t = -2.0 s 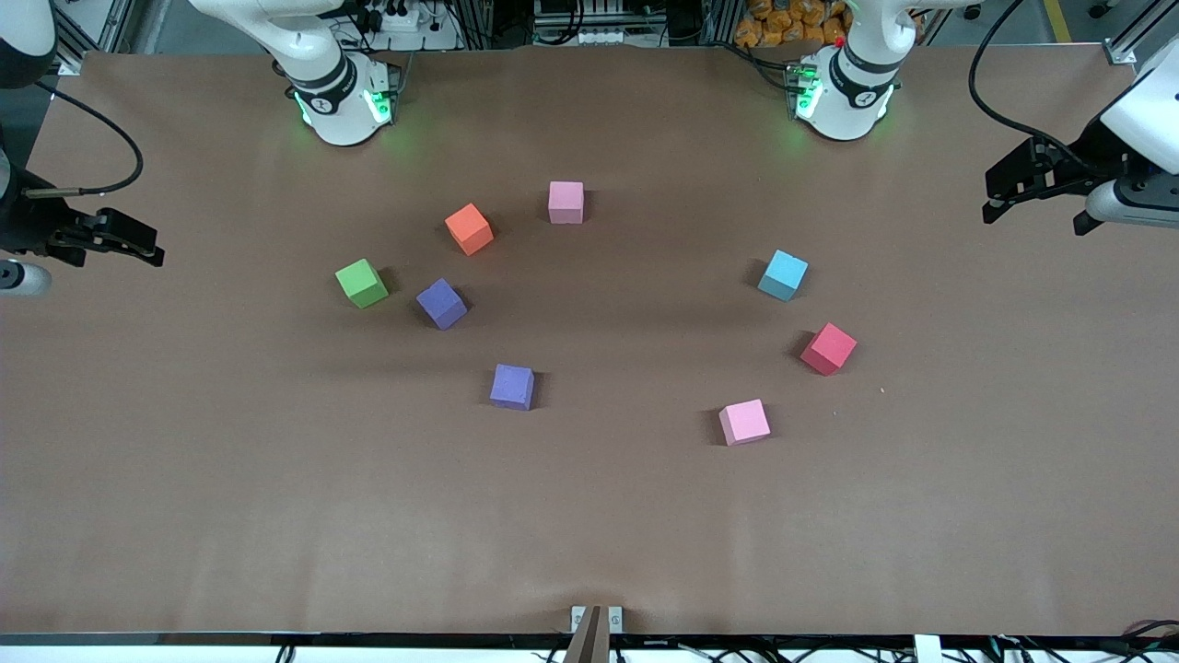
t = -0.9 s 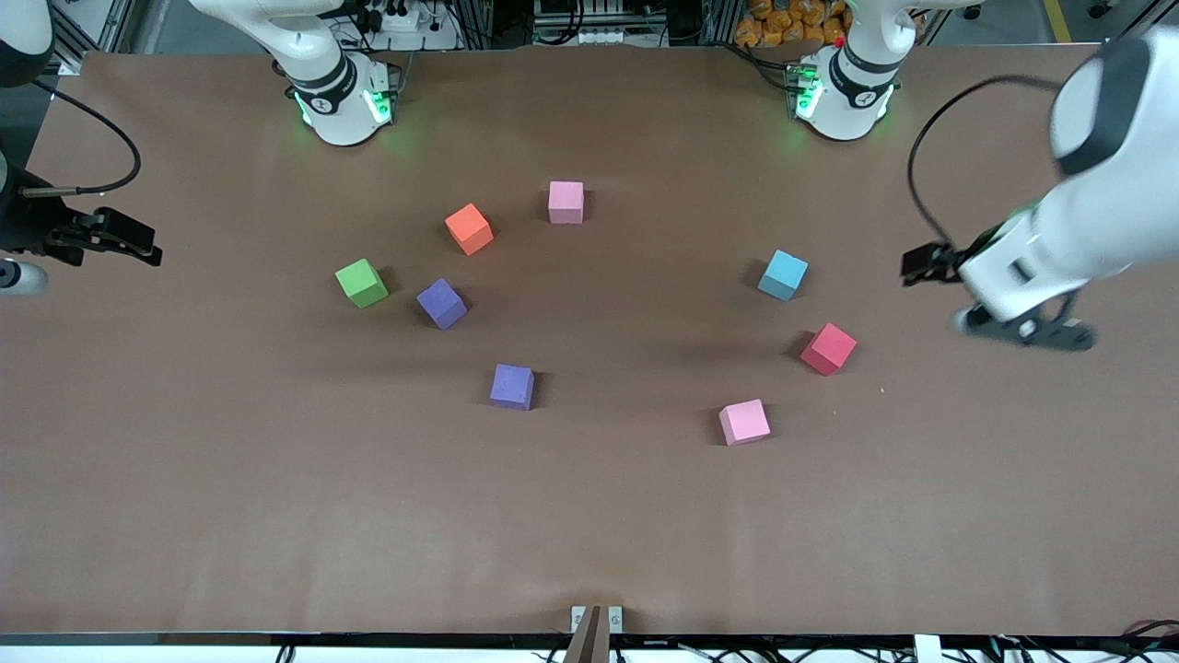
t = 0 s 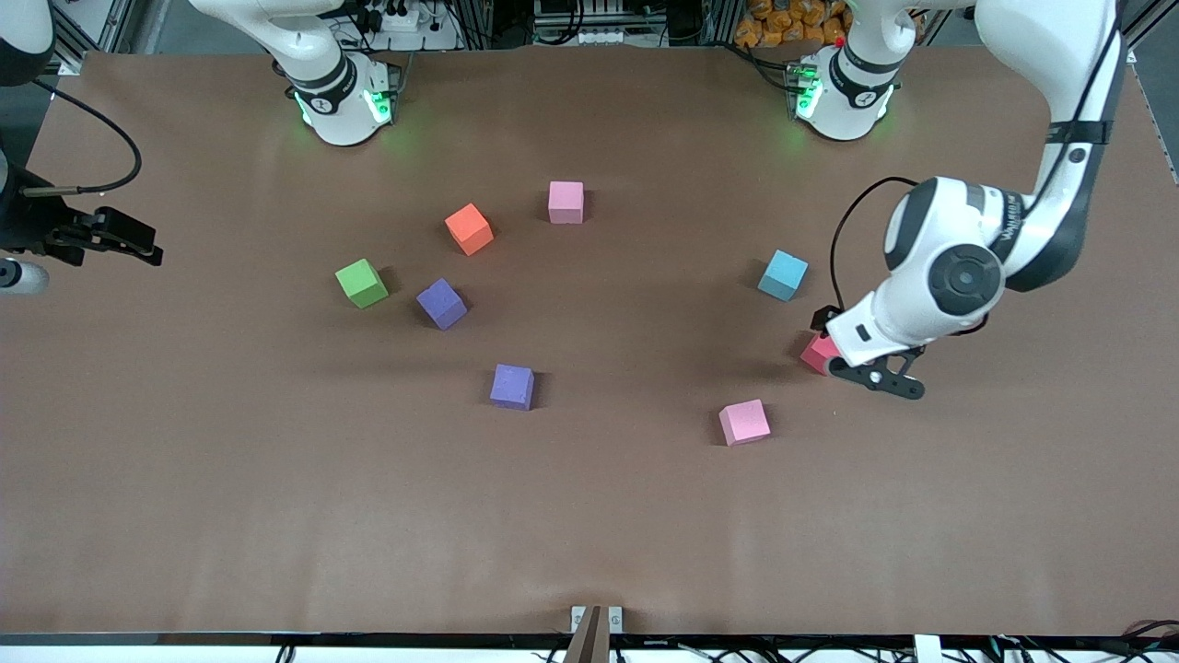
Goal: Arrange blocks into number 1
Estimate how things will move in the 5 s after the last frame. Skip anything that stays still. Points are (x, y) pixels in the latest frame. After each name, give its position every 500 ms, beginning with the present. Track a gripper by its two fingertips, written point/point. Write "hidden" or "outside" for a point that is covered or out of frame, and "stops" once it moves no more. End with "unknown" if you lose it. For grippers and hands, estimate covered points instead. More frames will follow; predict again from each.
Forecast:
red cube: (829, 348) (829, 348) (829, 348) (829, 348) (829, 348) hidden (822, 357) (803, 362) (760, 345) (730, 333) hidden
purple cube: (440, 304) (440, 304) (440, 304) (440, 304) (440, 304) (442, 304) (440, 300) (447, 296) (476, 289) (506, 280) (539, 267)
robot's left gripper: (825, 335)/(880, 351) (815, 327)/(864, 351) (827, 330)/(872, 356) (818, 332)/(862, 359) (812, 334)/(854, 360) (809, 347)/(839, 364) (809, 355)/(838, 368) (786, 356)/(818, 365) (737, 341)/(769, 346) (709, 325)/(741, 327) (698, 309)/(730, 310)
robot's right gripper: (84, 258)/(158, 258) (126, 259)/(198, 254) (237, 263)/(301, 251) (342, 270)/(399, 257) (387, 287)/(433, 265) (407, 311)/(447, 285) (414, 315)/(453, 289) (427, 312)/(452, 295) (449, 300)/(475, 288) (500, 273)/(528, 270) (531, 257)/(558, 259)

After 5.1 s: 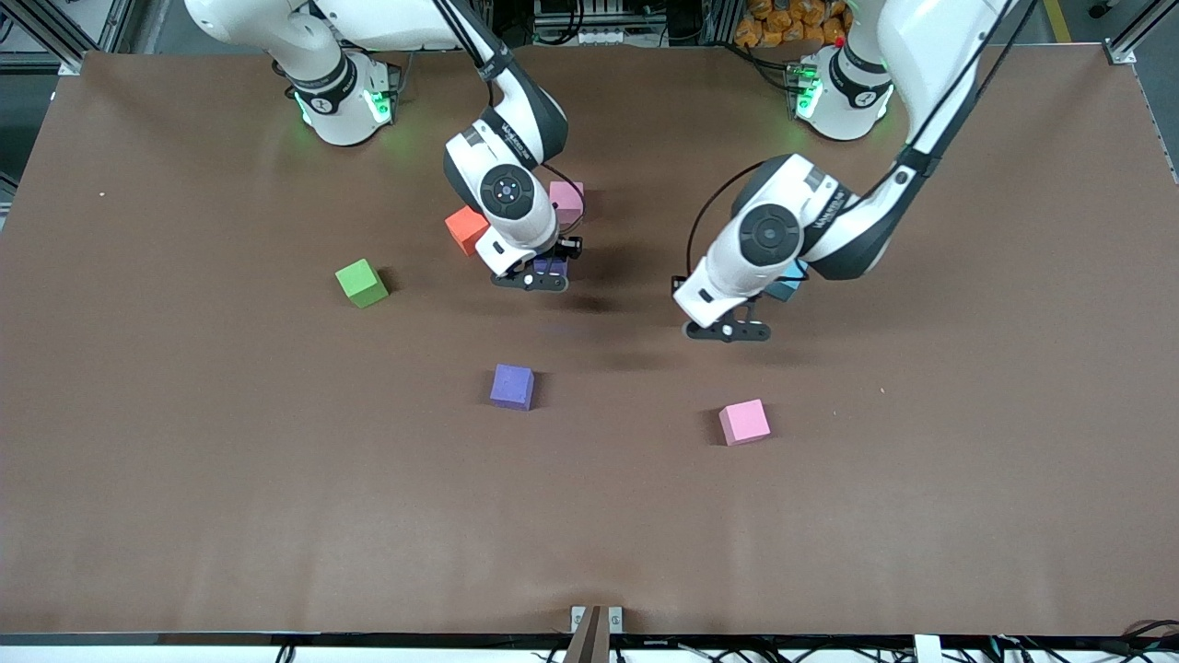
purple cube: (547, 263) (558, 247) (560, 240) (562, 234) (562, 230) (562, 230) (562, 230) (562, 230) hidden hidden hidden
robot's left gripper: (688, 301)/(720, 302) (677, 296)/(709, 297) (672, 292)/(704, 294) (671, 293)/(703, 294) (665, 288)/(697, 290) (663, 287)/(695, 289) (658, 286)/(690, 287) (638, 275)/(670, 276) (585, 271)/(616, 270) (559, 271)/(589, 268) (551, 270)/(580, 268)
robot's right gripper: (535, 255)/(561, 257) (546, 241)/(573, 243) (545, 233)/(572, 235) (547, 231)/(573, 233) (549, 230)/(575, 231) (539, 224)/(578, 228) (527, 224)/(574, 230) (477, 265)/(529, 275) (456, 317)/(508, 326) (479, 368)/(530, 371) (481, 382)/(530, 384)

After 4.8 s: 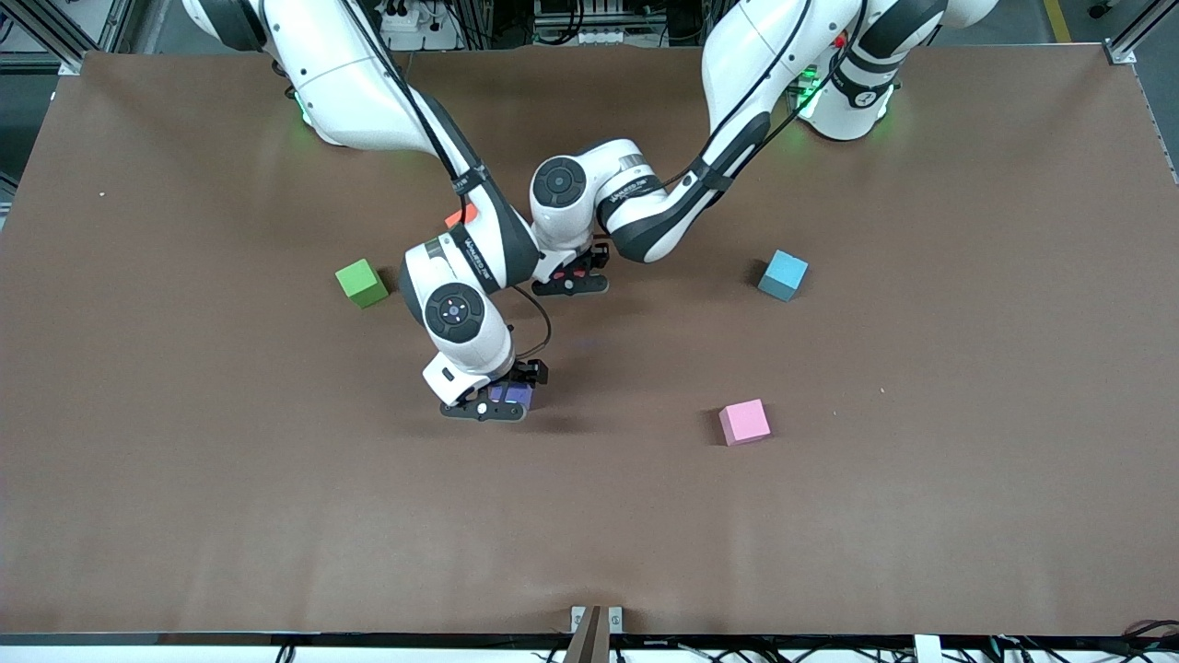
purple cube: (512, 387) (509, 389) (490, 391) (453, 382) (410, 367) (419, 365) (431, 363) (444, 361) (515, 338) (557, 312) (559, 306)
robot's left gripper: (553, 273)/(583, 270) (549, 271)/(579, 268) (549, 270)/(578, 268) (546, 270)/(576, 268) (545, 270)/(575, 267) (535, 264)/(579, 261) (540, 270)/(587, 266) (633, 355)/(682, 346) (696, 405)/(748, 399) (737, 428)/(788, 422) (727, 429)/(777, 421)
robot's right gripper: (481, 381)/(530, 383) (485, 390)/(529, 392) (479, 392)/(510, 395) (423, 381)/(456, 385) (387, 369)/(421, 374) (388, 368)/(421, 373) (393, 365)/(427, 371) (418, 362)/(451, 365) (496, 337)/(527, 335) (537, 318)/(565, 314) (540, 312)/(568, 307)

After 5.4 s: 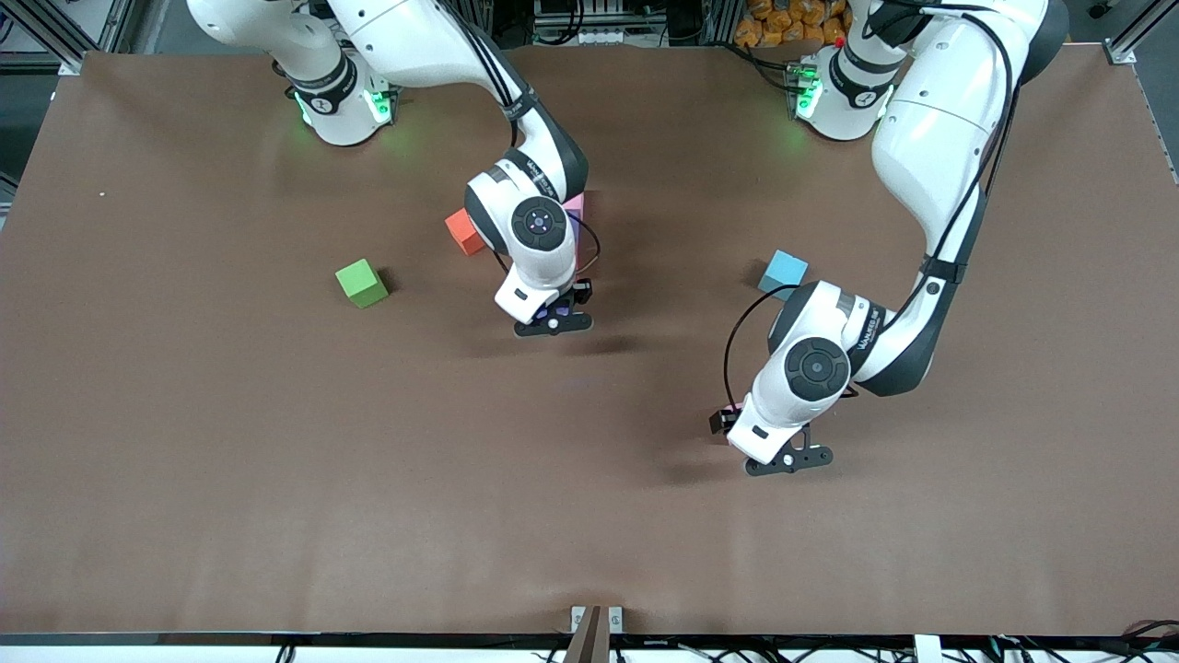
pink cube: (744, 422) (744, 423) hidden hidden hidden hidden hidden hidden hidden hidden (567, 126)
robot's left gripper: (726, 430)/(776, 422) (727, 435)/(776, 421) (720, 429)/(768, 415) (720, 426)/(765, 414) (728, 427)/(759, 420) (722, 412)/(752, 407) (713, 371)/(745, 368) (700, 328)/(731, 325) (622, 237)/(652, 232) (568, 144)/(596, 139) (550, 119)/(578, 116)
robot's right gripper: (538, 310)/(566, 307) (541, 308)/(569, 305) (545, 304)/(573, 302) (545, 301)/(573, 299) (548, 298)/(576, 296) (549, 295)/(576, 293) (533, 292)/(579, 290) (501, 292)/(554, 294) (415, 332)/(472, 345) (272, 335)/(335, 354) (156, 310)/(226, 324)

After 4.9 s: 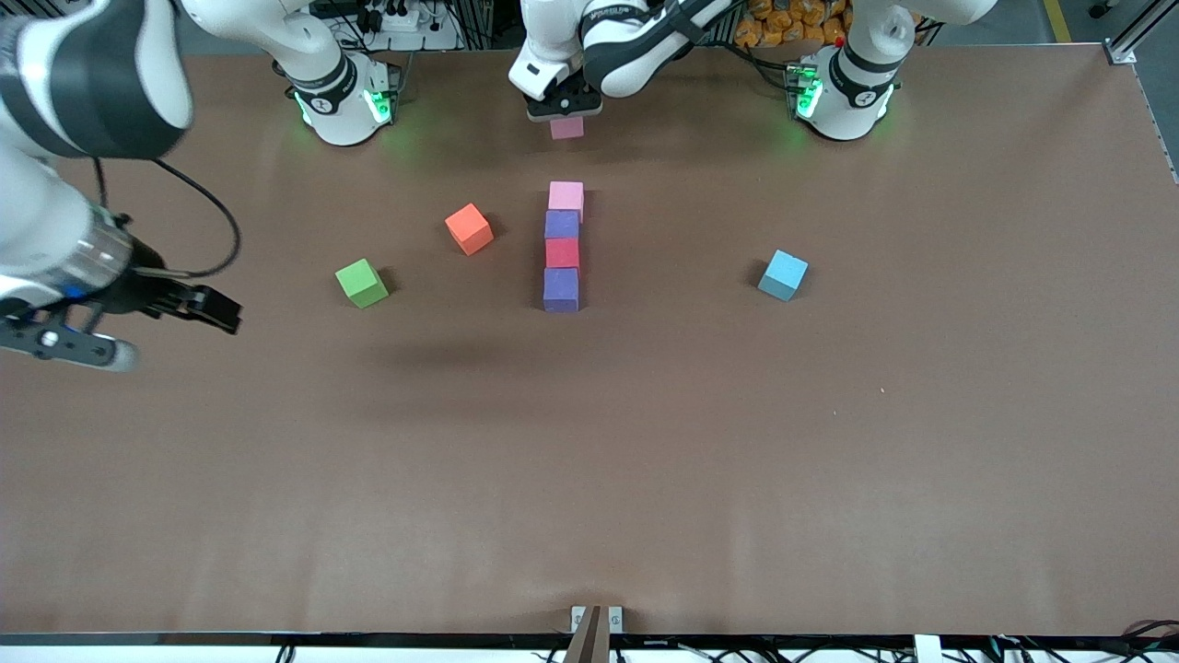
pink cube: (567, 122) (569, 146) (569, 163) (568, 172) stops
robot's left gripper: (550, 115)/(578, 111) (553, 140)/(579, 137) (554, 159)/(581, 158) (552, 173)/(578, 172) (553, 178)/(579, 177) (545, 178)/(588, 179) (542, 181)/(588, 177) (563, 247)/(614, 234) (671, 349)/(724, 332) (772, 392)/(826, 374) (845, 401)/(902, 389)
robot's right gripper: (166, 313)/(236, 328) (141, 299)/(214, 306) (116, 299)/(190, 303) (25, 270)/(99, 268) (35, 254)/(109, 251) (48, 247)/(121, 249) (44, 245)/(116, 253) (31, 244)/(102, 253) stops

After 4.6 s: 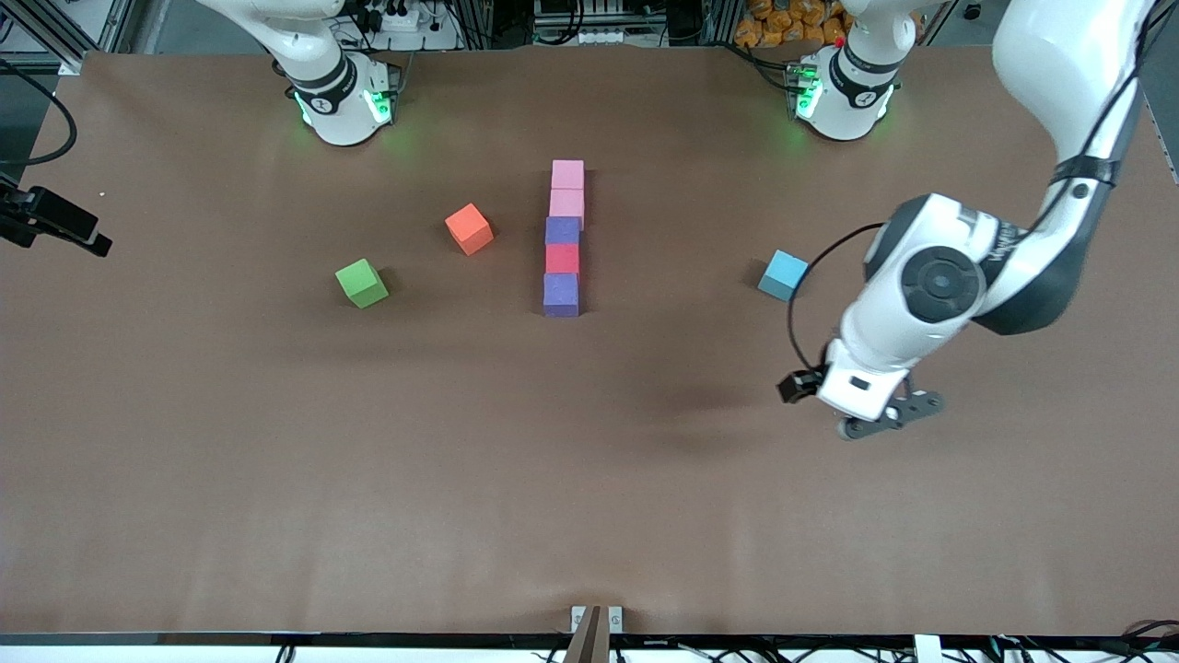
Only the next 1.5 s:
robot's left gripper: (797, 399)/(852, 381) (854, 394)/(913, 384) (920, 338)/(988, 332) (979, 247)/(1057, 243)

